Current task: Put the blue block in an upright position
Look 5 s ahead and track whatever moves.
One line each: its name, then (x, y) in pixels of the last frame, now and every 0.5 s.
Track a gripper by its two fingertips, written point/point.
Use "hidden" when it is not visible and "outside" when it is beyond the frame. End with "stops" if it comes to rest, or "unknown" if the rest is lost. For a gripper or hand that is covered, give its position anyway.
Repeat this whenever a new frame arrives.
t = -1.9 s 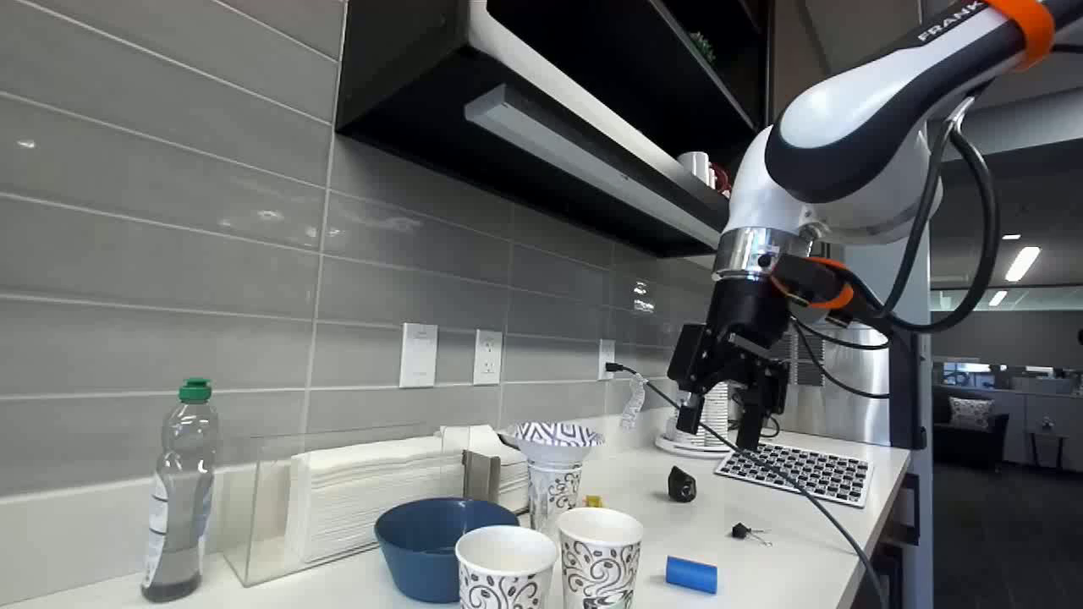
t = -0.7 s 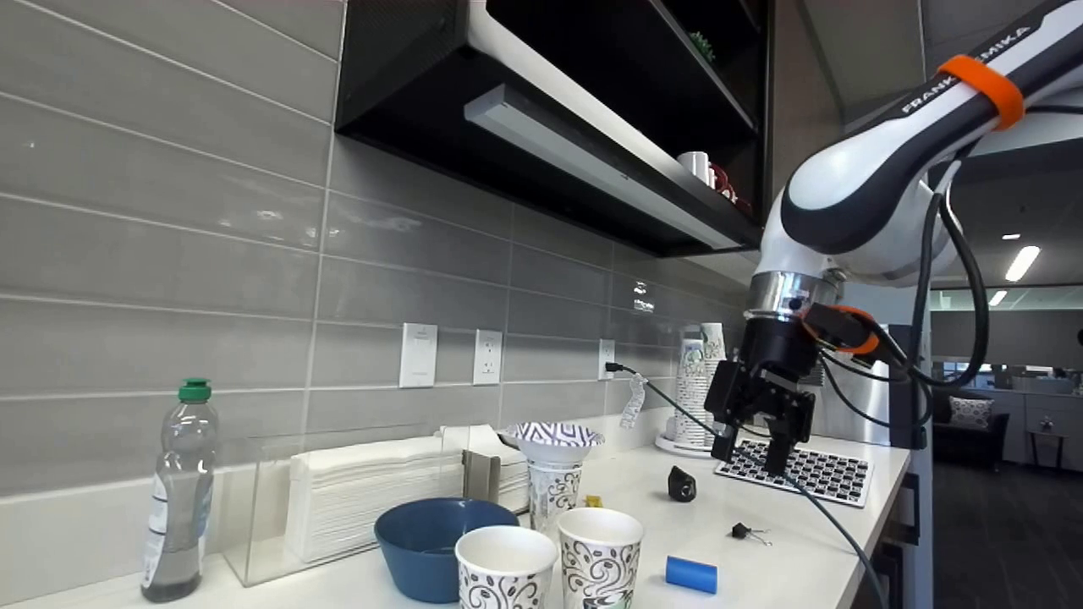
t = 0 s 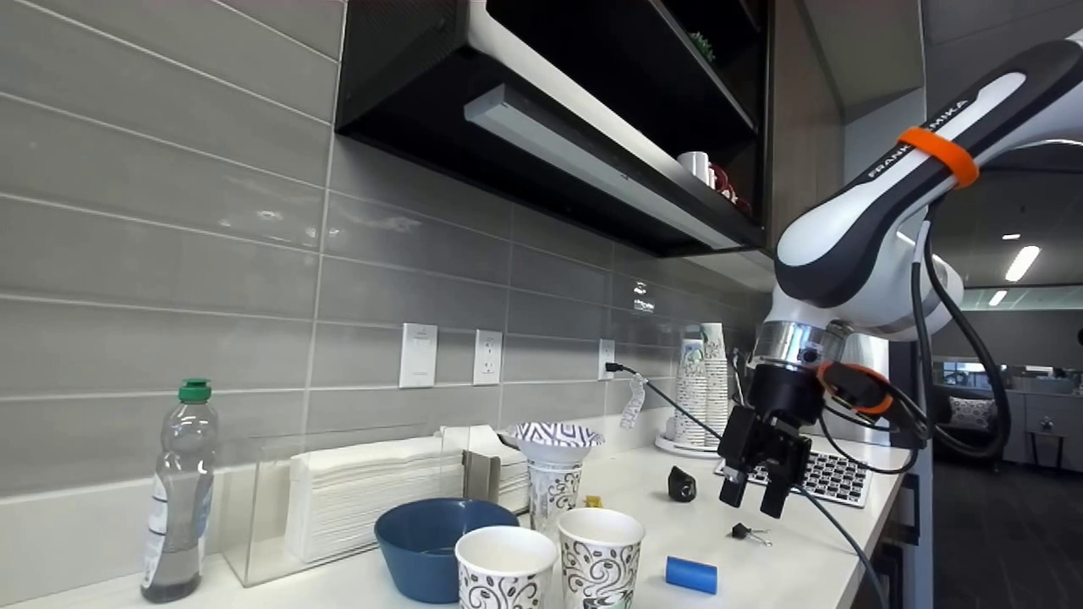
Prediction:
blue cylindrical block: (690, 575) (690, 575) (690, 575) (690, 575) (690, 575) (690, 575) (688, 573) (691, 573) (705, 564) (718, 540) (727, 514)
gripper: (769, 514)/(731, 505) (757, 533)/(733, 535) (734, 548)/(714, 556) (728, 552)/(710, 562) (732, 563)/(714, 578) (728, 566)/(713, 584) (714, 574)/(707, 583) (711, 573)/(706, 580) (728, 567)/(725, 578) (729, 535)/(726, 547) (737, 507)/(736, 520)

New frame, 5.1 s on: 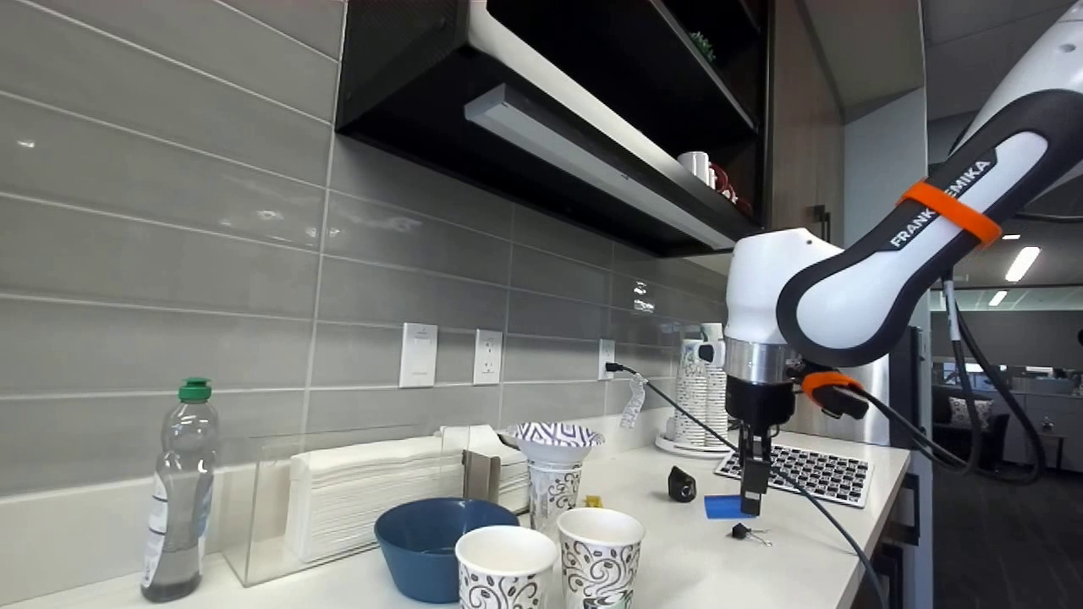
blue cylindrical block: (729, 507) (764, 506) (765, 521) (759, 532) (761, 540) (763, 547) (758, 549) (751, 547) (753, 552) (753, 556) (757, 562)
gripper: (748, 497)/(749, 510) (782, 484)/(792, 500) (768, 498)/(784, 516) (765, 504)/(781, 522) (766, 504)/(786, 522) (758, 514)/(781, 530) (744, 525)/(769, 538) (731, 520)/(756, 529) (732, 526)/(757, 533) stops

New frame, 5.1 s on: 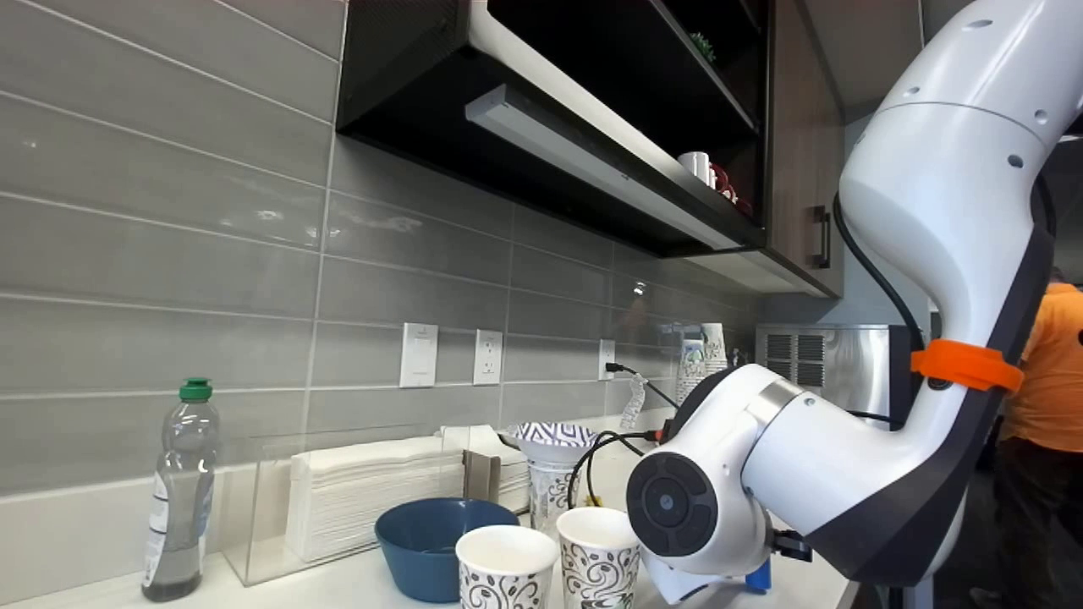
gripper: (738, 534)/(765, 541) (748, 540)/(775, 548) (737, 539)/(796, 557) (731, 537)/(808, 566) (735, 535)/(810, 575) (735, 529)/(805, 578) (739, 519)/(806, 570) (772, 490)/(828, 546) (792, 491)/(830, 547) (784, 491)/(801, 540) (775, 498)/(782, 542)

